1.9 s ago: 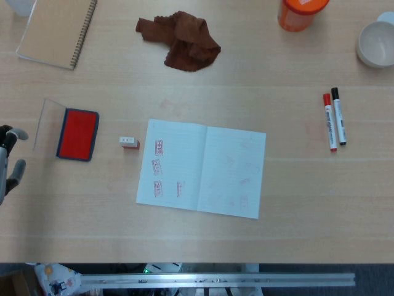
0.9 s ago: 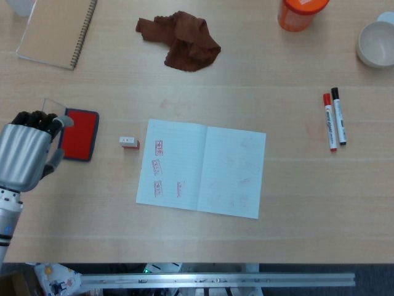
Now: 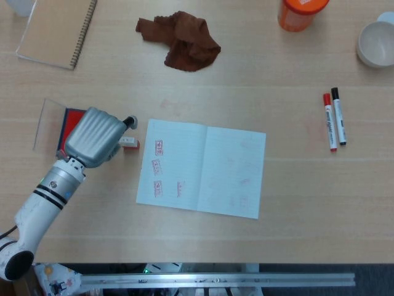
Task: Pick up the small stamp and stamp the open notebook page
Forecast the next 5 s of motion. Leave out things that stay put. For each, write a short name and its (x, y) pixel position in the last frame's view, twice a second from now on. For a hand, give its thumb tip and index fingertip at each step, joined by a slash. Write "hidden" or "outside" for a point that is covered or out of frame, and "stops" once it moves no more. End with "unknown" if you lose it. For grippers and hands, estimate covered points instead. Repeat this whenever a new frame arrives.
silver five-fingered robot hand: (118, 147)/(134, 126) (119, 147)/(132, 128) (120, 147)/(129, 130) (122, 149)/(131, 132) (123, 149)/(132, 133) (125, 149)/(133, 135) (127, 150)/(134, 138) (127, 149)/(134, 139) (127, 150)/(133, 140) (127, 150)/(133, 140) (131, 150)/(138, 141)

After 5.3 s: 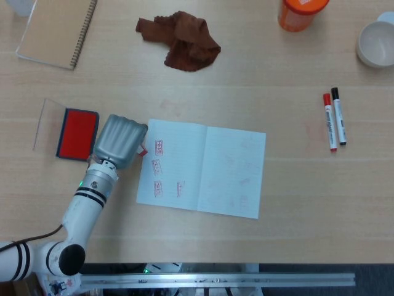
small red and white stamp: (139, 147) (168, 158) (179, 164) (179, 165) (180, 167) hidden hidden hidden hidden (124, 148) (123, 148)
silver five-fingered robot hand: (134, 150)/(142, 141) (162, 160)/(171, 152) (174, 166)/(183, 158) (174, 167)/(183, 160) (175, 170)/(185, 163) (177, 170)/(187, 164) (179, 169)/(189, 162) (179, 170)/(189, 163) (158, 158)/(168, 151) (132, 153)/(141, 144) (120, 152)/(129, 142)

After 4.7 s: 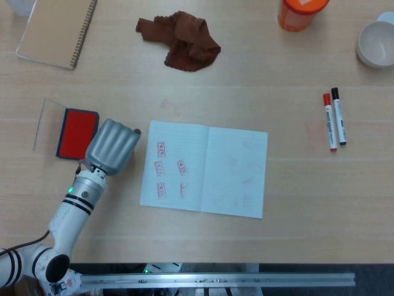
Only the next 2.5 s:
silver five-fingered robot hand: (121, 152)/(130, 142) (119, 152)/(129, 142) (119, 154)/(132, 139) (108, 152)/(121, 125) (54, 146)/(62, 108) (6, 152)/(7, 113)

